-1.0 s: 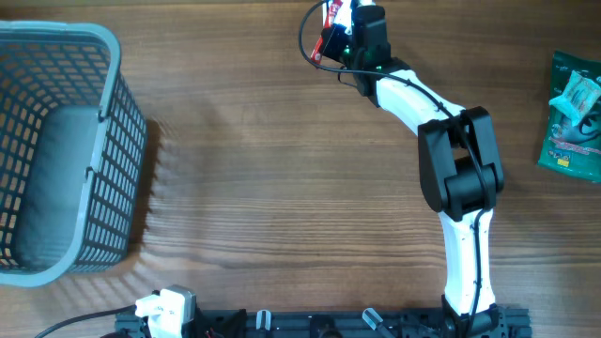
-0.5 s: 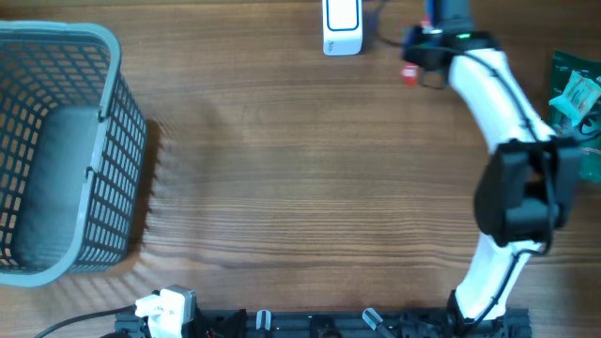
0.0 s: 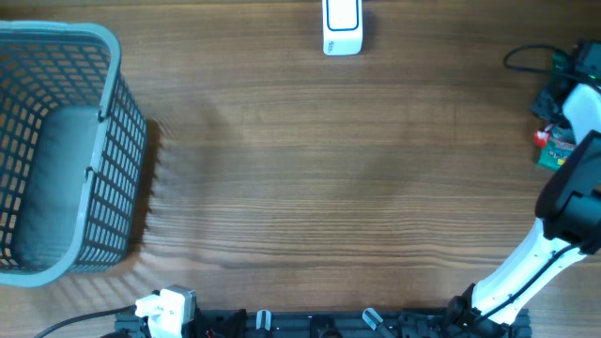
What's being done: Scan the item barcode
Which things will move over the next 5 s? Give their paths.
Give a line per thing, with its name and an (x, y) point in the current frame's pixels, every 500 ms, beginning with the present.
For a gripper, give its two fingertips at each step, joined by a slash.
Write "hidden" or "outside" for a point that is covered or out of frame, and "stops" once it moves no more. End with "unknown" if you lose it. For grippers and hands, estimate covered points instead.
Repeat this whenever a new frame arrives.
red stick sachet: (554, 114) (547, 120) (540, 127) stops
robot's left gripper: (198, 293)/(245, 310) (198, 293)/(245, 310) (198, 293)/(245, 310) (198, 294)/(245, 310) (198, 294)/(245, 310) (198, 294)/(245, 310) (198, 293)/(245, 310) (198, 293)/(245, 310) (198, 293)/(245, 310) (200, 294)/(246, 312) (191, 191)/(243, 221)
robot's right gripper: (554, 113)/(559, 115) (536, 45)/(585, 66) (543, 93)/outside (508, 152)/(576, 160) (471, 150)/(536, 141) (461, 166)/(522, 158) (447, 165)/(500, 160) (437, 171)/(485, 172) stops

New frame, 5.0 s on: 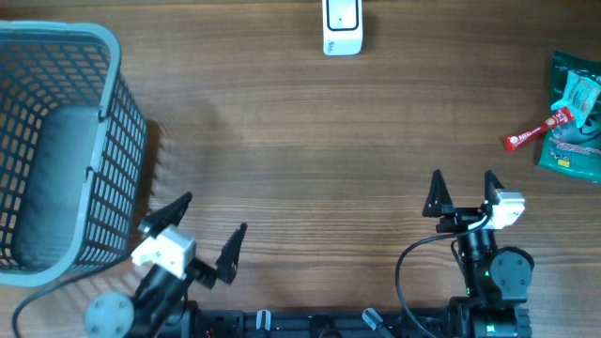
robot's left gripper: (191, 191)/(243, 221) (192, 177)/(242, 201) (181, 175)/(231, 189) (174, 174)/(225, 185) (169, 175)/(220, 183) (160, 179)/(209, 178) (148, 182)/(197, 176) (145, 183)/(194, 176) (145, 183)/(194, 176) (145, 183)/(194, 176) (157, 180)/(206, 177)

